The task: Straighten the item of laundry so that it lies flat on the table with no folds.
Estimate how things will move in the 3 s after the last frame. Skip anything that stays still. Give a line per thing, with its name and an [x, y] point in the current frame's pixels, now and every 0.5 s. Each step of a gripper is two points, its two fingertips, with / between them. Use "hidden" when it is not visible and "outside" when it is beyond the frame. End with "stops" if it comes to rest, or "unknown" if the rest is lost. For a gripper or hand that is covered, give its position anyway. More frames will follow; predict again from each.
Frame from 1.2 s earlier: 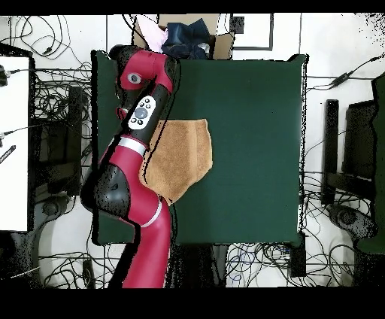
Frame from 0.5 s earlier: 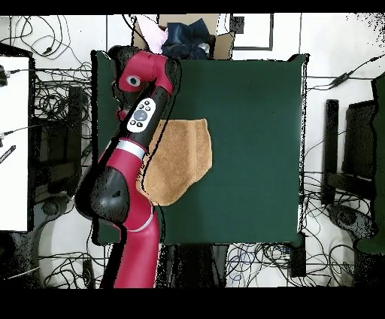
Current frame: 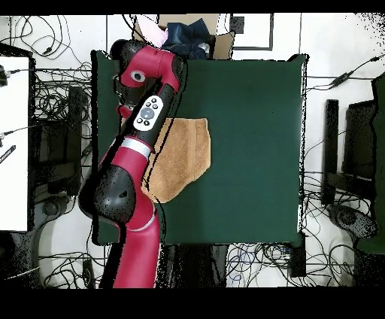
tan towel: [165, 155] [160, 150] [157, 148] [155, 146] stops
gripper: [130, 130]/[130, 130] [125, 124]/[125, 124] [121, 124]/[121, 124] [119, 123]/[119, 123] [120, 119]/[116, 124] [119, 119]/[114, 125] [115, 125]/[111, 131]

